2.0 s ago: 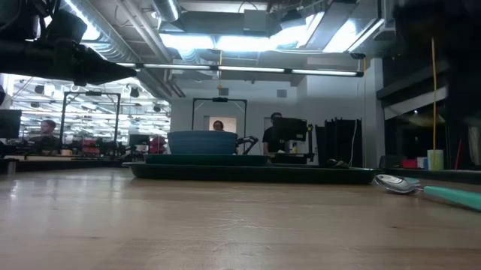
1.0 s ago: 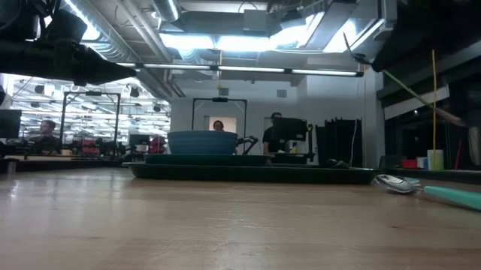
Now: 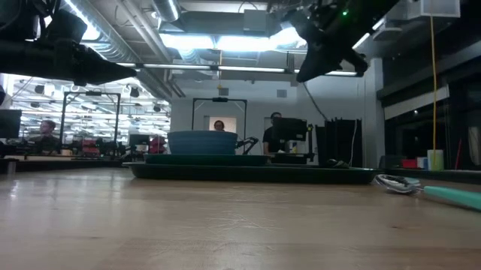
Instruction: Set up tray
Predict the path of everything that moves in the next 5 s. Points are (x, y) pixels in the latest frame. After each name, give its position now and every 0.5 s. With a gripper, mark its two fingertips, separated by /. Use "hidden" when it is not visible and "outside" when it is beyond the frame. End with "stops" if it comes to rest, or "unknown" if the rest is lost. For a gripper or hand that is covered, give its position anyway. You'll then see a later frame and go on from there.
metal fork: (306, 88) (306, 97) (306, 108) (303, 122) (302, 142) (298, 148) (295, 155) (297, 159) (299, 160) (299, 167) (299, 168)
robot's right gripper: (295, 82)/(296, 83) (291, 89)/(292, 89) (293, 105)/(294, 105) (293, 122)/(294, 122) (295, 144)/(296, 144) (297, 150)/(297, 150) (290, 154)/(291, 154) (292, 162)/(293, 162) (295, 163)/(296, 163) (297, 170)/(297, 170) (296, 172)/(297, 172)

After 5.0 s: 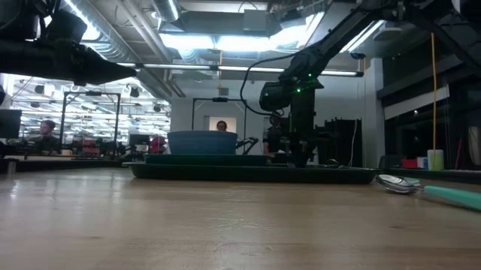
robot's right gripper: (296, 172)/(297, 172) (294, 172)/(298, 173) (294, 172)/(298, 173) (290, 166)/(293, 166) (299, 142)/(302, 142) (297, 107)/(300, 107) (319, 89)/(323, 89) (350, 66)/(354, 68) (399, 60)/(402, 63) (438, 84)/(439, 85) (427, 101)/(428, 101)

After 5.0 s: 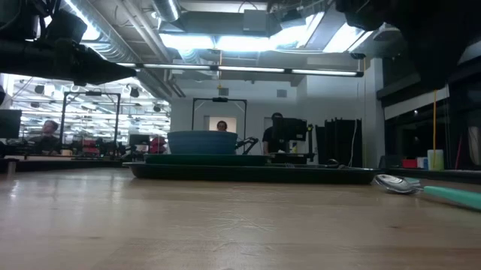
spoon with teal handle: (437, 193) (437, 193) (437, 193) (437, 193) (437, 193) (437, 193) (435, 193) (426, 194) (416, 195) (413, 194) (398, 138)
robot's right gripper: (427, 101)/(428, 101) (406, 101)/(421, 103) (420, 129)/(453, 126) (418, 159)/(451, 154) (408, 178)/(438, 171) (405, 214)/(435, 207) (398, 213)/(427, 207) (383, 216)/(414, 212) (387, 219)/(404, 217) (389, 212)/(398, 211) (372, 155)/(378, 155)

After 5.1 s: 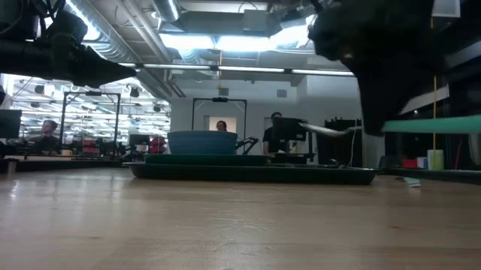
spoon with teal handle: (395, 127) (334, 131) (315, 134) (295, 103) (278, 92) (280, 93) (288, 115) (294, 122) (297, 130) (294, 154) (292, 153)
robot's right gripper: (365, 146)/(370, 146) (300, 135)/(304, 136) (290, 138)/(294, 139) (272, 102)/(276, 104) (260, 89)/(264, 90) (266, 92)/(271, 93) (275, 115)/(279, 116) (281, 121)/(285, 122) (287, 132)/(291, 133) (283, 156)/(287, 156) (282, 155)/(286, 156)

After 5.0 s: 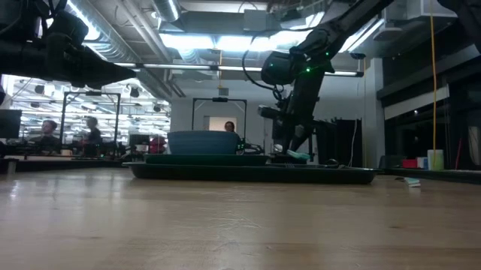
spoon with teal handle: (292, 153) (292, 159) (292, 165) stops
robot's right gripper: (282, 155)/(286, 156) (284, 166)/(288, 167) (284, 169)/(288, 169) (281, 168)/(290, 170) (282, 146)/(290, 148) (306, 111)/(315, 111) (361, 105)/(373, 106) (398, 138)/(413, 138) (395, 165)/(410, 166) (393, 174)/(407, 174) (389, 173)/(403, 174)

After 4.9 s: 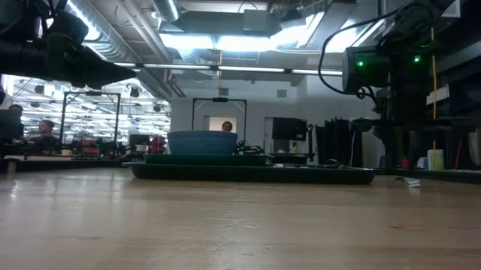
knife with pale handle: (408, 181) (408, 181) (408, 181) (411, 181) (410, 163) (393, 134) (363, 106) (348, 94) (334, 87) (319, 102) (315, 122)
robot's right gripper: (389, 173)/(403, 174) (392, 187)/(406, 188) (403, 189)/(415, 189) (409, 189)/(413, 189) (404, 173)/(407, 173) (386, 140)/(389, 141) (356, 103)/(358, 104) (340, 89)/(342, 90) (328, 88)/(330, 89) (307, 105)/(309, 106) (307, 121)/(310, 122)

